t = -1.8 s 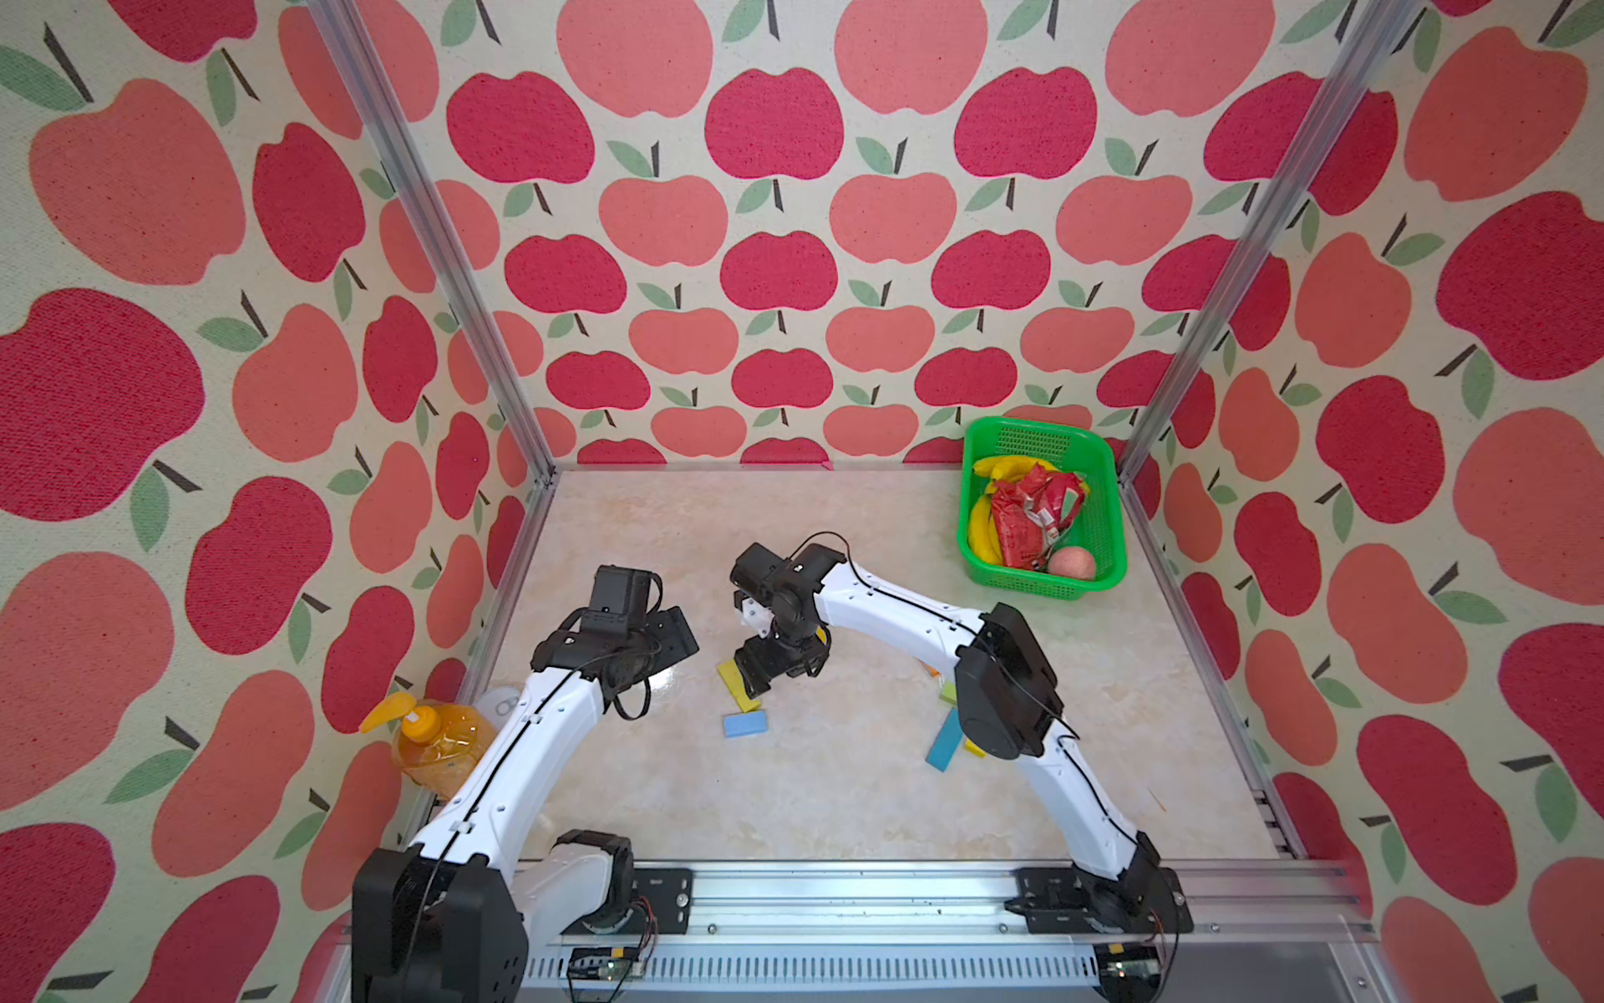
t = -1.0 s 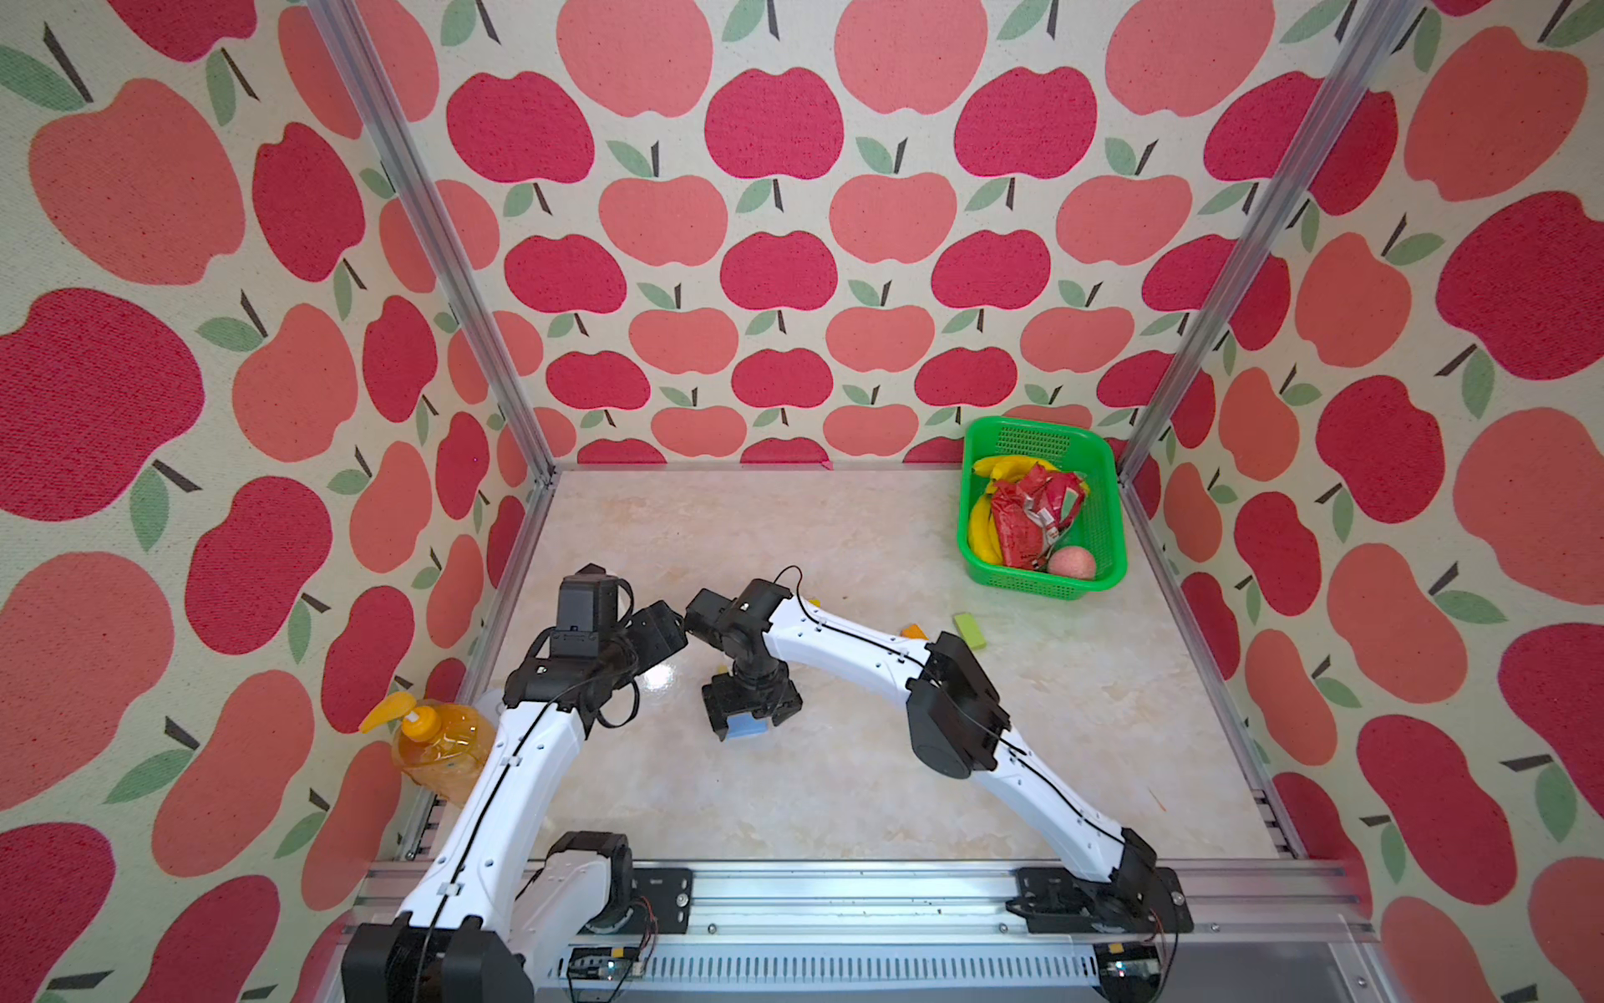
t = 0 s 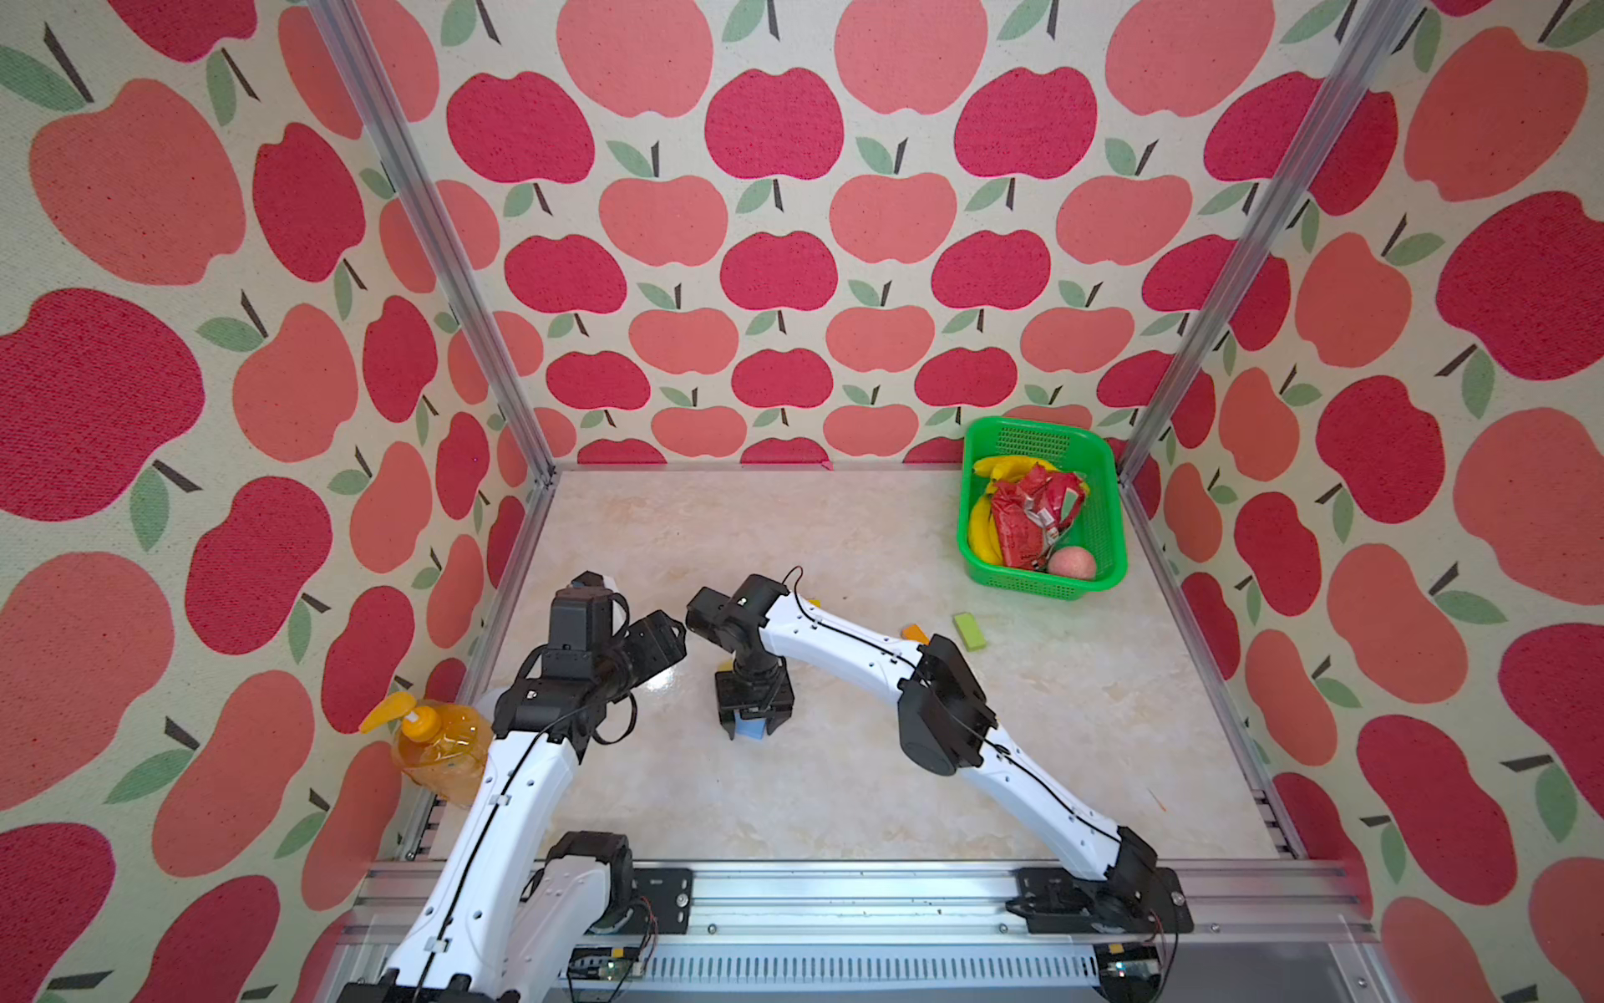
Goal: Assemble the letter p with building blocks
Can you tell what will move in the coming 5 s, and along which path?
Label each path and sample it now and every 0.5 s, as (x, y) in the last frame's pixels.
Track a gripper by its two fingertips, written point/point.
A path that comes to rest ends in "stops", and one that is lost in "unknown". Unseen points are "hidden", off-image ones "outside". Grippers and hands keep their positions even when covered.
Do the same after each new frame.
light blue block: (747, 725) (747, 720) (746, 719) (745, 718) (744, 717) (771, 717) (793, 712) (801, 707) (802, 707) (802, 706) (808, 693)
robot's left gripper: (642, 653)/(682, 628) (649, 655)/(684, 633) (703, 702)/(708, 699) (718, 734)/(719, 734) (726, 734)/(727, 733) (736, 723)/(736, 723) (775, 695)/(776, 694) (796, 686)/(797, 686) (772, 691)/(772, 691) (778, 712)/(779, 711) (789, 699)/(790, 699)
robot's right gripper: (732, 736)/(767, 732) (757, 734)/(780, 733) (770, 722)/(778, 721) (770, 703)/(770, 703) (763, 704)/(763, 704) (776, 707)/(776, 707) (813, 726)/(813, 726) (832, 694)/(832, 694) (831, 707)/(832, 707) (825, 711)/(825, 711) (834, 700)/(834, 701)

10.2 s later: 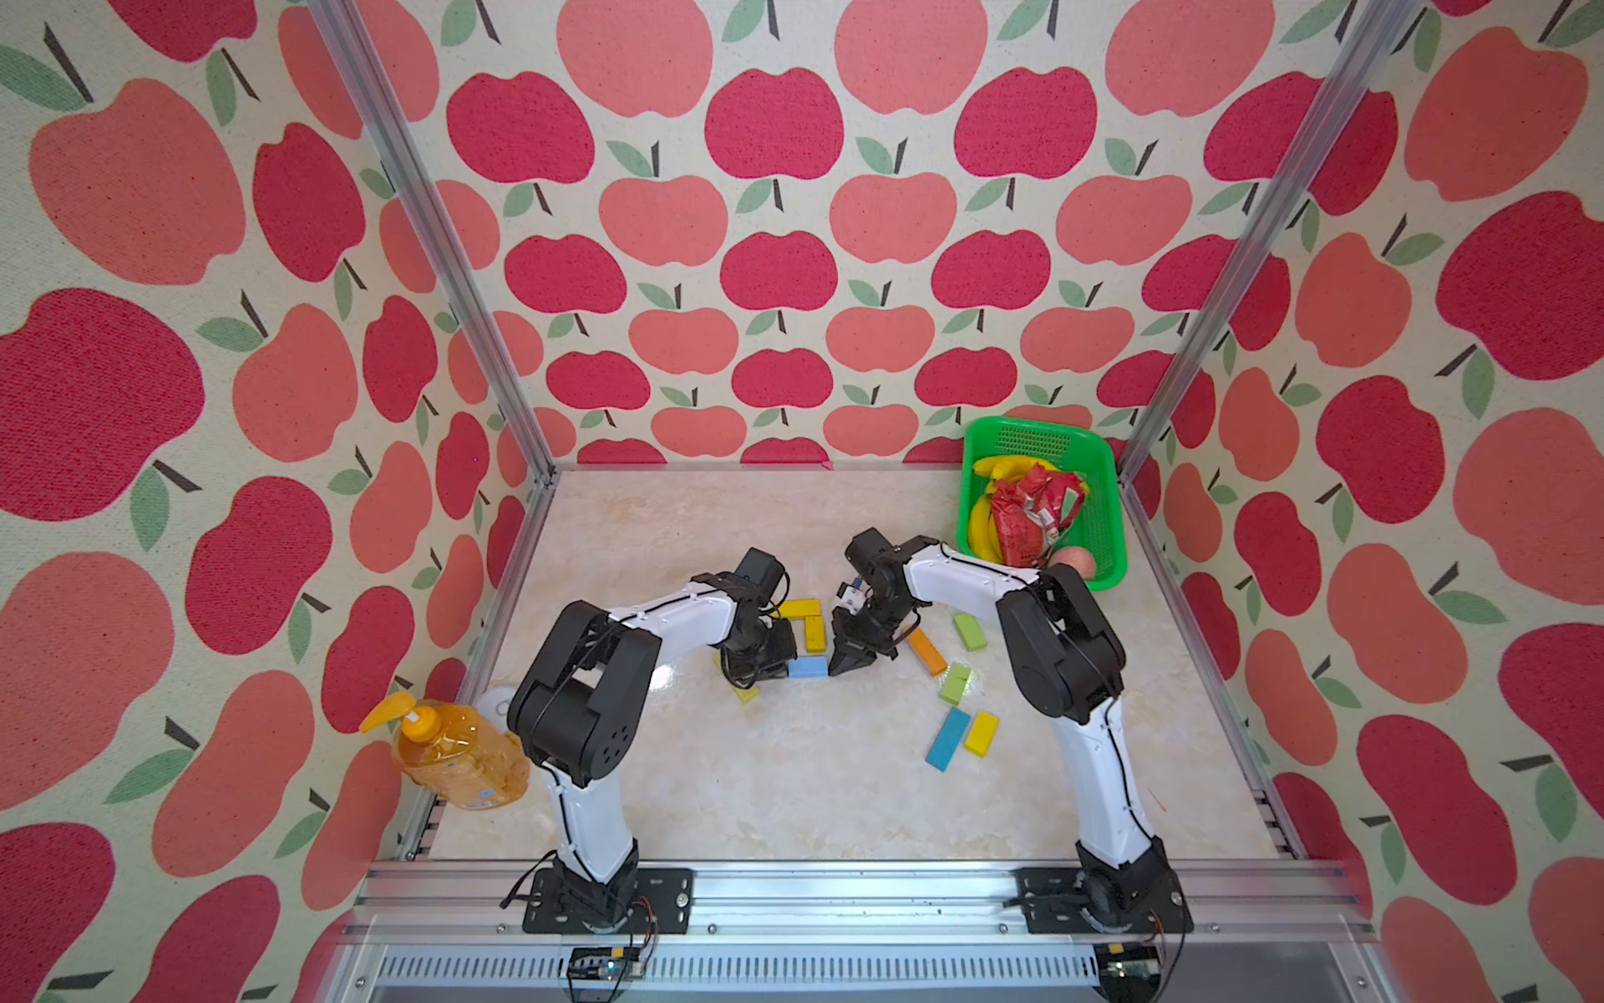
robot's left gripper: (785, 675)/(789, 673) (786, 670)/(790, 669) (784, 669)/(787, 668) (782, 669)/(786, 667) (789, 666)/(792, 664) (785, 657)/(788, 656) (757, 642)/(762, 640) (733, 650)/(738, 648) (721, 675)/(753, 663) (723, 688)/(751, 678) (736, 697)/(753, 692)
robot's right gripper: (829, 673)/(830, 673) (829, 668)/(831, 668) (827, 667)/(830, 668) (826, 665)/(833, 668) (835, 665)/(843, 669) (835, 665)/(844, 668) (832, 661)/(841, 665) (830, 662)/(838, 666) (834, 634)/(853, 639) (843, 624)/(865, 630) (850, 626)/(872, 631)

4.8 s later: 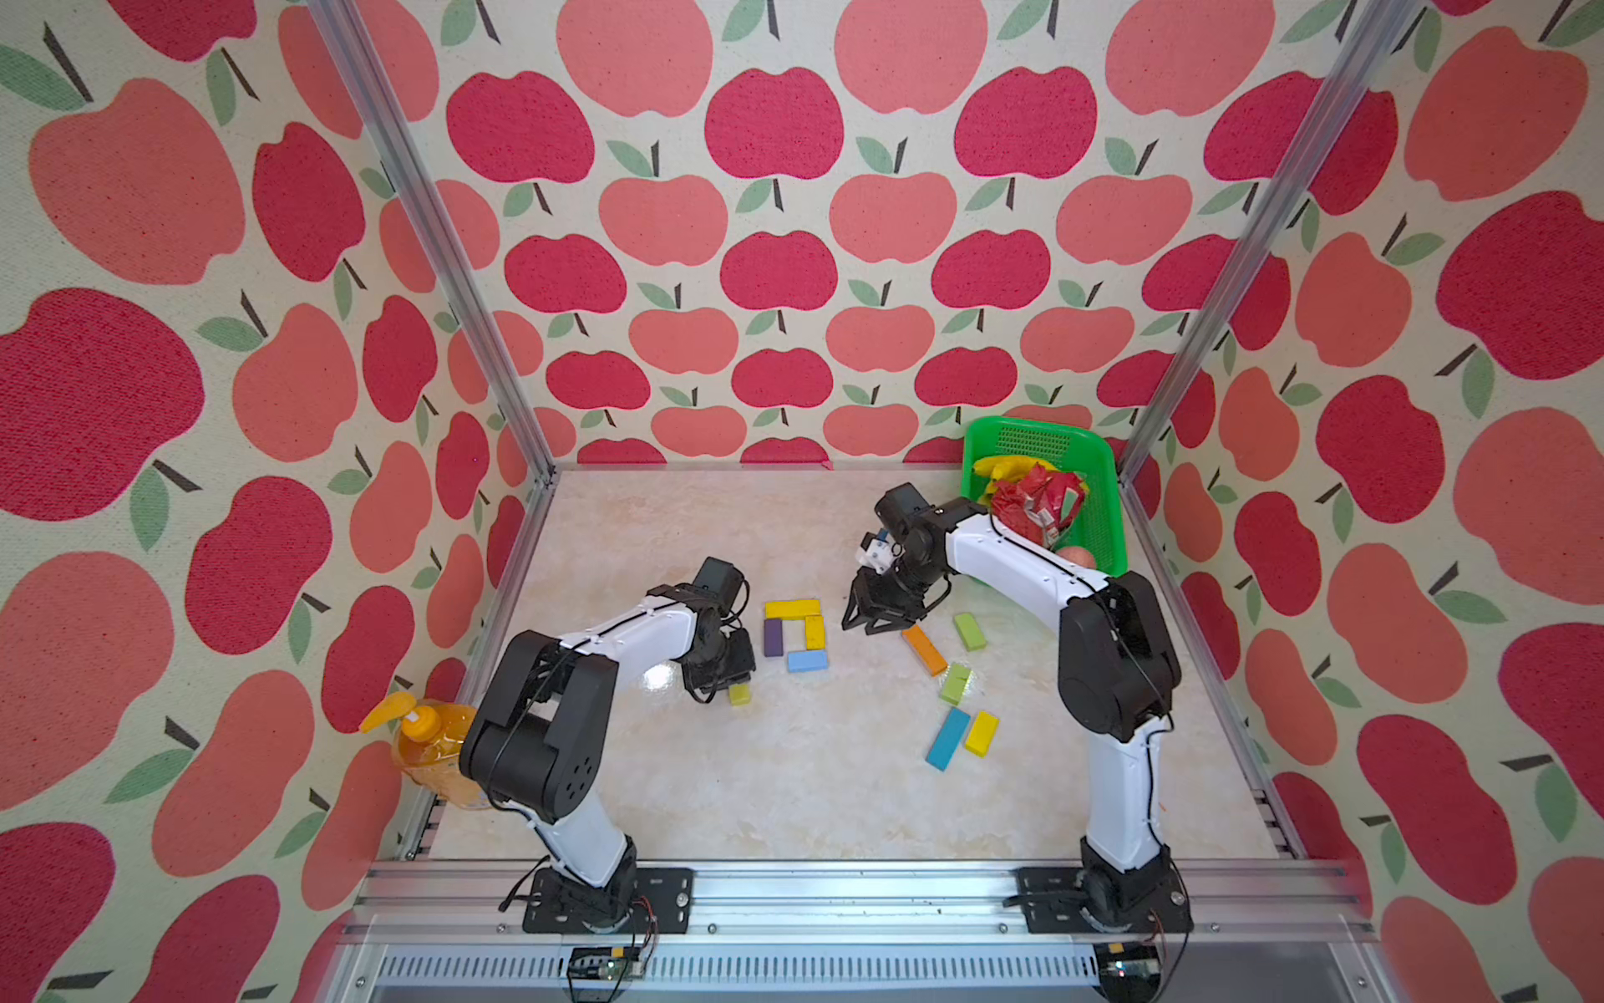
long pale yellow block: (734, 680) (767, 687) stops
robot's left gripper: (730, 686)/(746, 680) (760, 692)/(777, 690) (764, 693)/(781, 691) (768, 690)/(785, 688) (756, 688)/(791, 684) (734, 664)/(749, 660) (726, 678)/(738, 674) stops
robot's right gripper: (844, 626)/(866, 631) (866, 618)/(888, 624) (871, 617)/(893, 623) (873, 624)/(895, 630) (871, 626)/(892, 632) (852, 660)/(854, 660) (839, 659)/(841, 659) (830, 664)/(832, 664) (828, 662)/(832, 662) (824, 665)/(830, 666) (840, 633)/(872, 635)

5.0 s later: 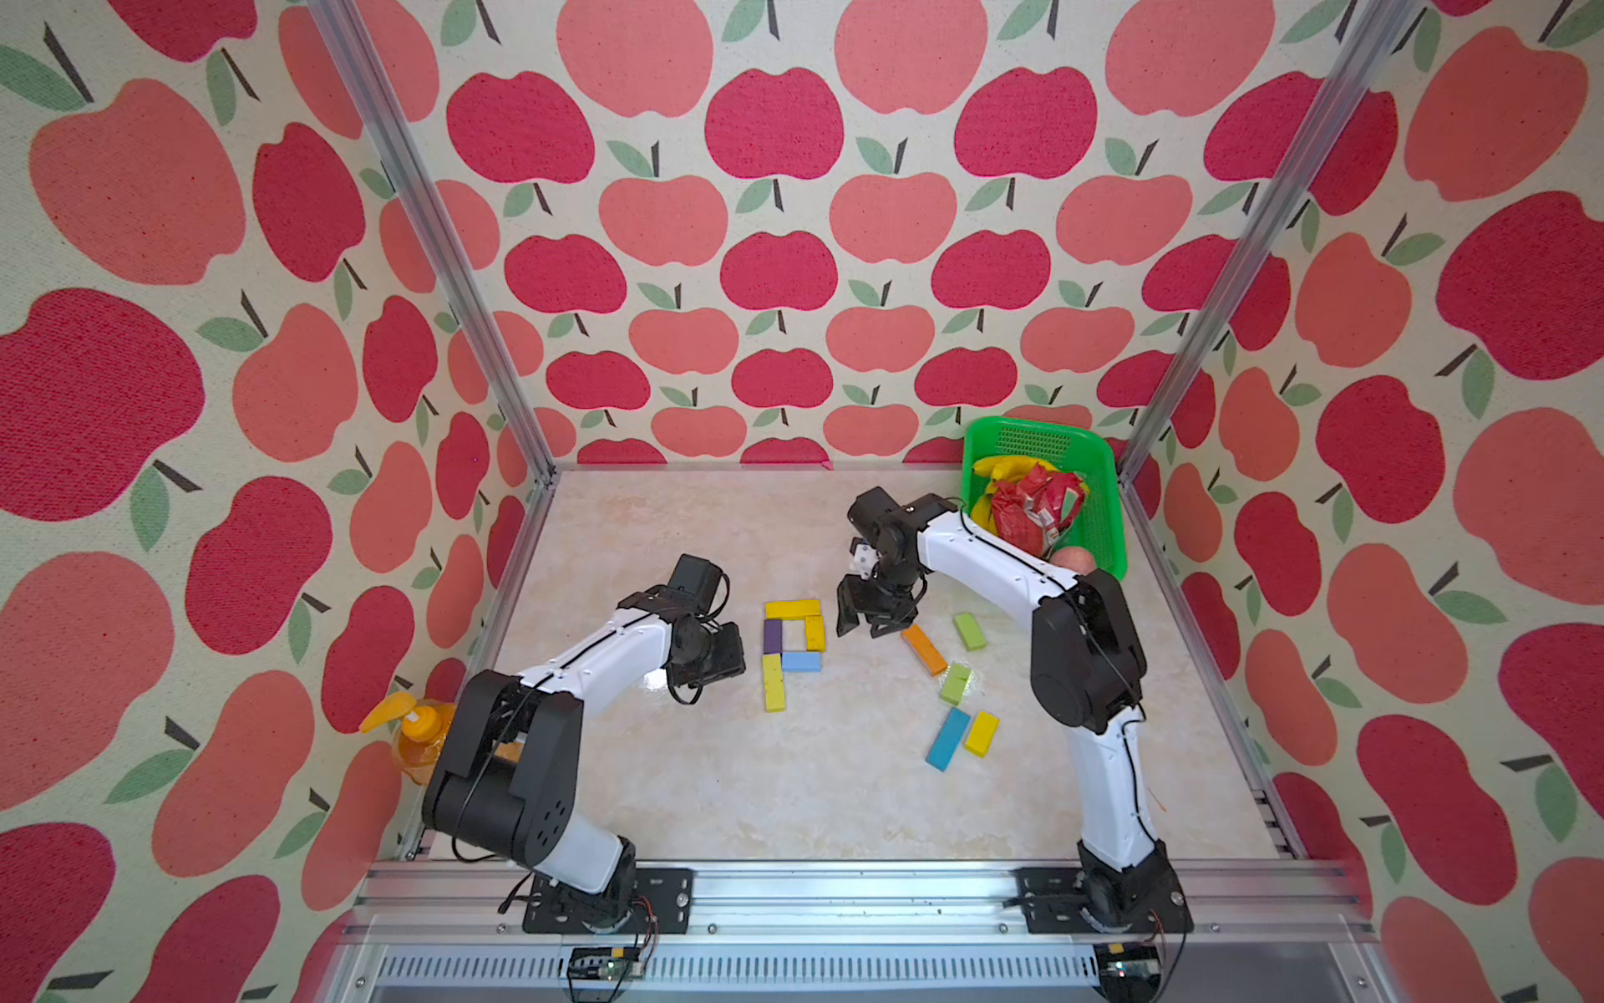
long orange block: (925, 649) (925, 649) (925, 649) (925, 649) (925, 649) (925, 649) (924, 648) (919, 640) (915, 632) (908, 623) (899, 614)
robot's left gripper: (721, 674)/(744, 667) (728, 664)/(763, 655) (737, 669)/(760, 663) (743, 678)/(757, 674) (749, 673)/(762, 670) (750, 672)/(763, 669) (750, 672)/(764, 668) (740, 658)/(757, 653) (729, 647)/(748, 642) (749, 636)/(772, 632) (731, 635)/(764, 627)
robot's right gripper: (840, 633)/(872, 635) (894, 650)/(938, 646) (900, 659)/(942, 653) (900, 660)/(942, 654) (900, 659)/(942, 654) (900, 659)/(942, 654) (900, 658)/(942, 654) (899, 658)/(940, 655) (914, 655)/(930, 653) (905, 629)/(919, 623) (899, 627)/(906, 614)

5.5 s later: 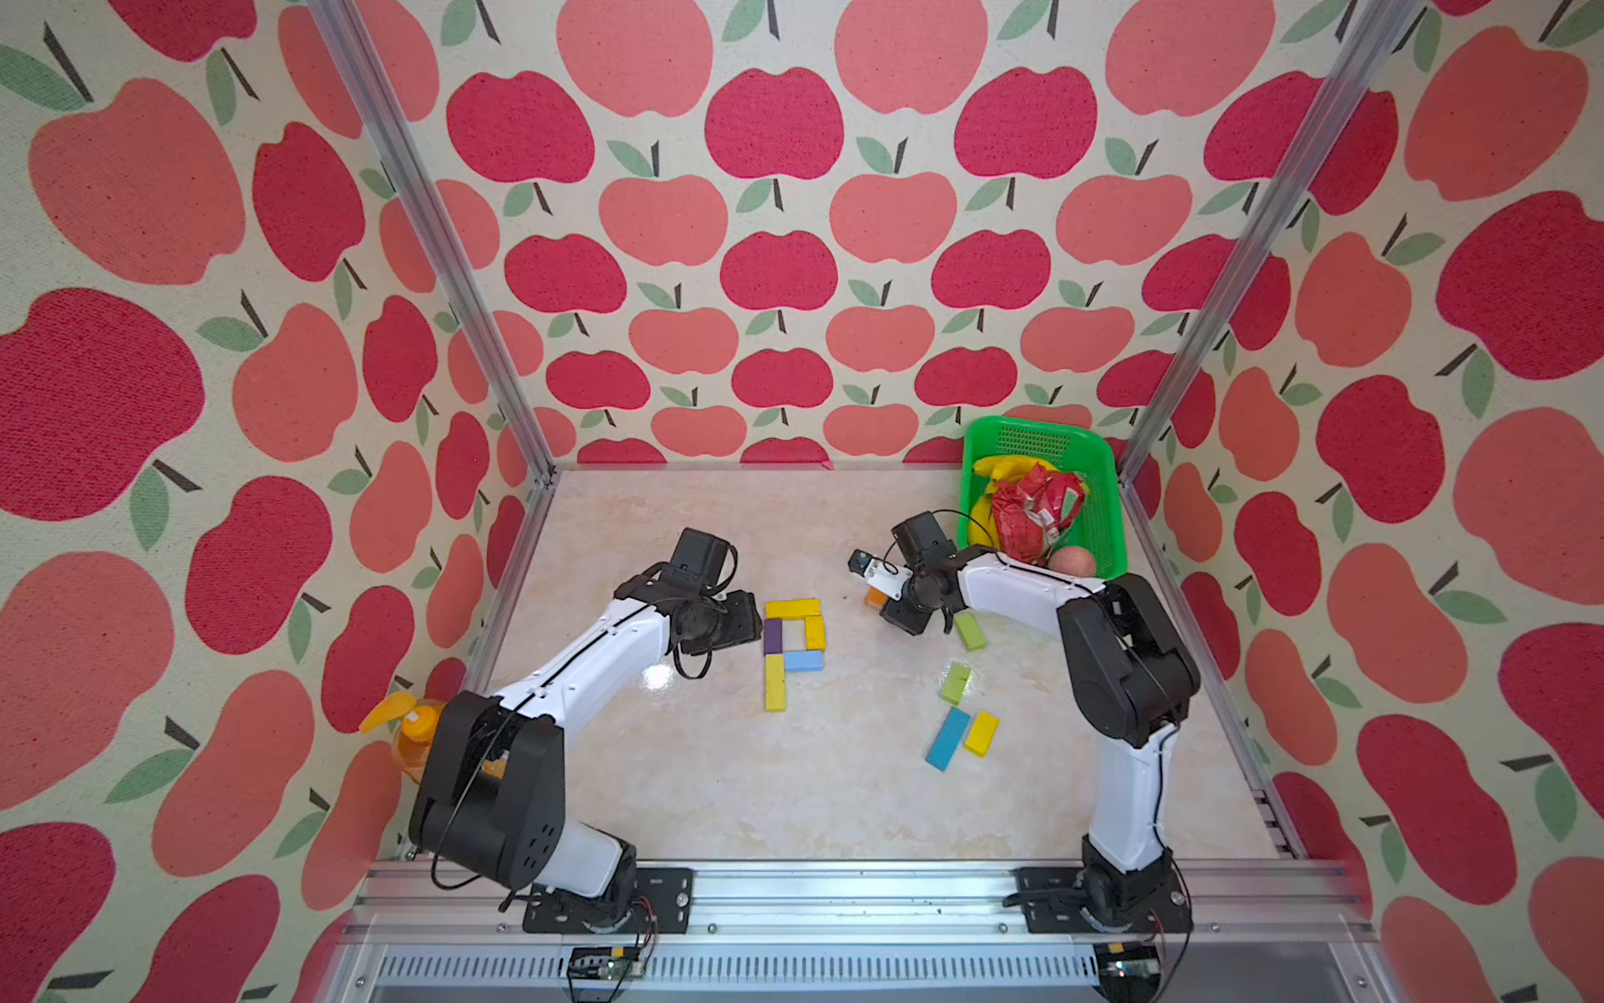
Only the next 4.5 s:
robot's left gripper: (726, 635)/(761, 626) (811, 586)/(833, 582) (849, 592)/(855, 591) (853, 594)/(856, 593) (855, 592)/(859, 591) (862, 596)/(867, 595) (861, 606)/(866, 605) (858, 624)/(863, 623) (844, 594)/(860, 592) (830, 608)/(853, 605)
robot's right gripper: (889, 618)/(902, 593) (908, 593)/(938, 590) (922, 635)/(922, 635) (921, 630)/(921, 630) (919, 624)/(919, 624) (921, 620)/(921, 620) (920, 616)/(920, 617) (918, 615)/(918, 615) (926, 608)/(944, 612) (948, 628)/(980, 631)

